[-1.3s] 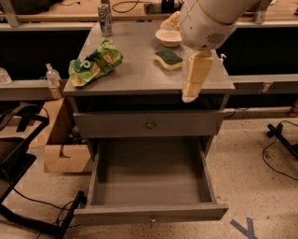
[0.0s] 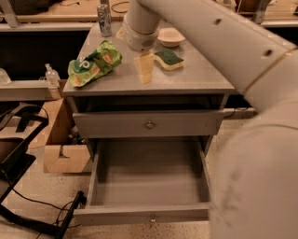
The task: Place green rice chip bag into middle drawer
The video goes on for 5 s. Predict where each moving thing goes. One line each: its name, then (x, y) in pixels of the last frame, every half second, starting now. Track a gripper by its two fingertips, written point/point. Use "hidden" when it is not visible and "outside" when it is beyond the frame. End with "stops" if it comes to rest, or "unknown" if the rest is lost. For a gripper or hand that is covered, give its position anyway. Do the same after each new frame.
green rice chip bag: (95, 64) (95, 64) (95, 64) (95, 64) (95, 64) (94, 64) (91, 65) (89, 65) (89, 65) (89, 65) (93, 54)
robot gripper: (146, 84)/(117, 35) (136, 81)/(106, 37) (132, 76)/(99, 33) (126, 70)/(91, 29) (117, 71)/(85, 35) (106, 72)/(81, 50) (99, 70)/(82, 57) (96, 69)/(84, 56) (96, 69)/(85, 57) (96, 69)/(85, 57) (100, 58)/(90, 46)

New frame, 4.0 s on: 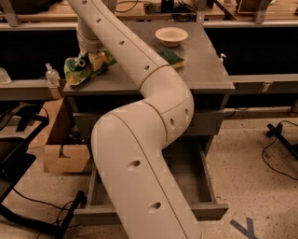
green rice chip bag: (89, 65) (89, 65) (93, 54) (99, 37) (105, 21) (78, 3) hidden hidden hidden (130, 52) (150, 90)
robot gripper: (96, 69)/(85, 57) (96, 69)/(85, 57) (100, 58)/(90, 46) (105, 42)/(98, 30) (110, 26)/(105, 14) outside outside outside outside (134, 64)/(140, 53) (152, 103)/(160, 91)

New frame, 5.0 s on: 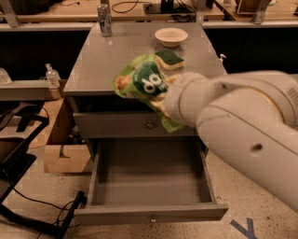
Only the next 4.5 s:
green rice chip bag: (150, 90) (151, 105) (160, 115) (172, 121) (184, 128) (184, 136) (185, 143) (183, 150) (178, 156) (173, 162)
robot gripper: (152, 103)/(160, 91) (153, 116)/(161, 105) (160, 123)/(169, 113) (171, 128)/(179, 118) (182, 133)/(190, 122) (182, 140)/(189, 130) (183, 147)/(189, 137) (181, 154)/(187, 144) (176, 159)/(182, 150) (171, 164)/(176, 156)

